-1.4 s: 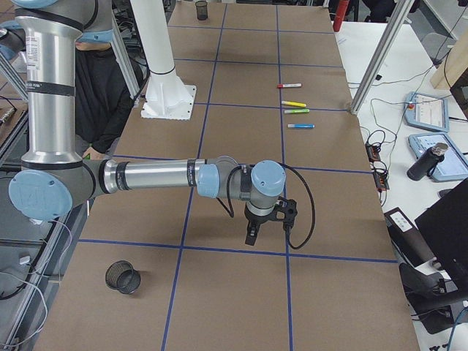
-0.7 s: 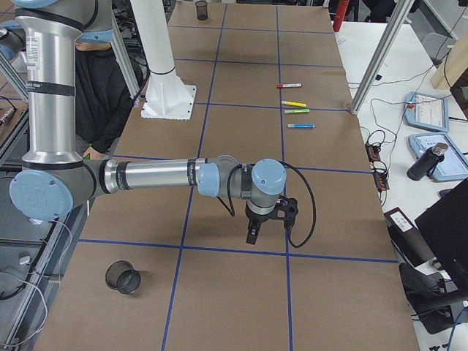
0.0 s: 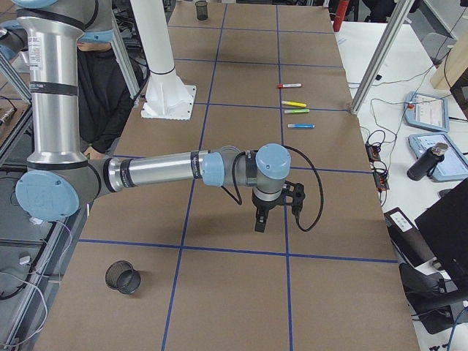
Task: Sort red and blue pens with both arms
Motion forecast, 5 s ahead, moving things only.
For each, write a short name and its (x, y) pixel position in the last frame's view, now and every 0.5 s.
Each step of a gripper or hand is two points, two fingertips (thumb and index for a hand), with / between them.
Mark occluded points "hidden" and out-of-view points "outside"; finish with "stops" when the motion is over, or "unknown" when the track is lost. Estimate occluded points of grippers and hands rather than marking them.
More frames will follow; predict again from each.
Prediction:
robot's left gripper: outside outside/(274, 2) (287, 14)/(284, 20) (294, 38)/(293, 45) (293, 58)/(293, 67) (290, 73)/(291, 82) (287, 77)/(289, 86) (287, 81)/(288, 89) (285, 85)/(286, 91) stops
robot's right gripper: (264, 202)/(260, 226) (282, 170)/(283, 192) (287, 145)/(291, 164) (286, 141)/(292, 159) (283, 137)/(288, 155) (282, 135)/(287, 152) (282, 132)/(286, 149) stops

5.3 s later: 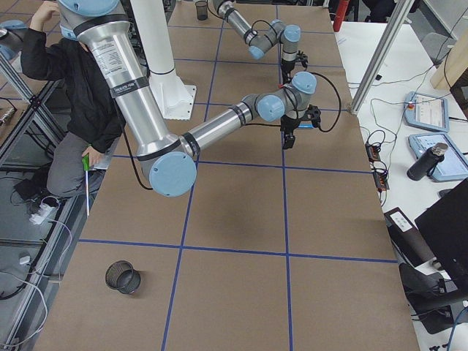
blue pen: (301, 126) (301, 126) (301, 126) (301, 126) (301, 126) (301, 126) (301, 126) (301, 126) (301, 126) (302, 127) (307, 135)
white pen with red cap: (290, 86) (294, 74) (298, 63) (303, 52) (303, 50) (303, 50) (303, 50) (303, 50) (302, 50) (302, 49) (297, 34)
robot's left gripper: (285, 88)/(285, 90) (293, 77)/(293, 78) (297, 65)/(298, 66) (297, 56)/(298, 58) (297, 54)/(298, 55) (297, 54)/(298, 55) (297, 54)/(298, 55) (296, 53)/(297, 55) (296, 53)/(297, 55) (296, 53)/(297, 54) (292, 43)/(292, 44)
robot's right gripper: (282, 132)/(285, 148) (291, 128)/(294, 144) (309, 123)/(314, 138) (308, 115)/(310, 128) (302, 114)/(302, 126) (297, 118)/(298, 129) (296, 122)/(296, 131) (295, 123)/(296, 131) (295, 126)/(296, 130) (296, 127)/(297, 129) (303, 125)/(304, 127)

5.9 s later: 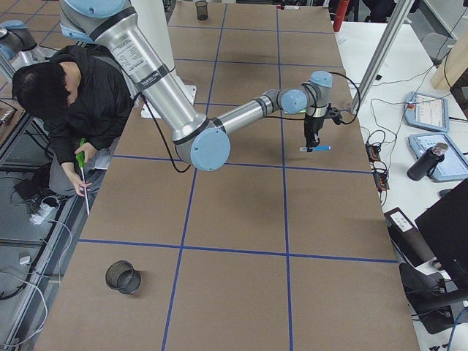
blue pen: (315, 148) (304, 159) (293, 169) (284, 177) (281, 178) (278, 179) (275, 179) (274, 179) stops
white pen with red cap: (287, 7) hidden hidden hidden hidden hidden hidden hidden hidden hidden (200, 9)
hand on the left: (90, 184)/(87, 193) (82, 187)/(80, 195) (75, 189)/(73, 197) (70, 192)/(68, 200) (71, 196)/(72, 204) (72, 199)/(74, 206) stops
hand on the right: (75, 152)/(83, 161) (68, 161)/(76, 170) (61, 169)/(68, 180) (58, 173)/(64, 183) (63, 163)/(70, 170) (68, 155)/(74, 160) (72, 151)/(72, 159) outside outside outside outside
robot's left gripper: (281, 11)/(281, 12) outside outside outside outside outside outside outside outside outside outside
robot's right gripper: (308, 149)/(309, 152) (307, 172)/(309, 174) (289, 178)/(291, 181) (275, 178)/(278, 181) (273, 179)/(275, 183) (270, 179)/(271, 183) (268, 180)/(270, 183) stops

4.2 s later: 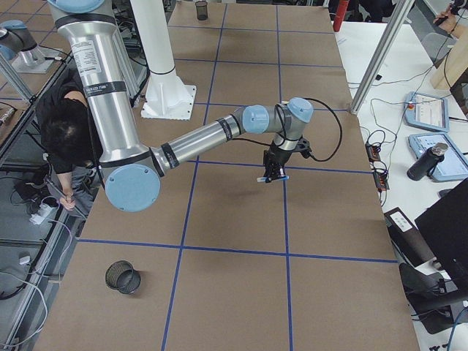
blue pen: (273, 178) (272, 179) (269, 182) (241, 207) (211, 231) (169, 251) (143, 256) (121, 257) (107, 258) hidden hidden
robot's right gripper: (266, 179)/(267, 182) (265, 179)/(267, 183) (261, 182)/(263, 185) (231, 200)/(233, 203) (206, 232)/(207, 236) (162, 250)/(162, 255) (125, 252)/(124, 258) (106, 252)/(104, 258) (102, 254)/(99, 260) (99, 257)/(95, 264) (103, 256)/(93, 275)

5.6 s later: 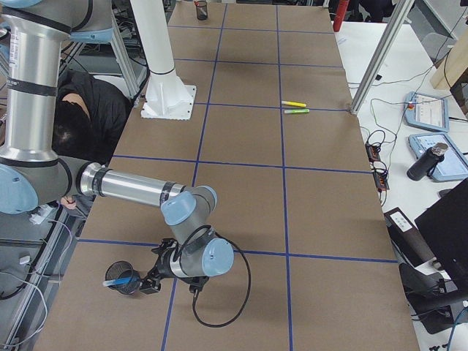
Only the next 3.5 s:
robot's right gripper: (153, 252)/(140, 280) (213, 238)/(203, 265) (258, 231)/(252, 257) (277, 214)/(274, 240) (278, 208)/(273, 234) (277, 211)/(272, 237) (275, 212)/(271, 238) (273, 217)/(269, 242)

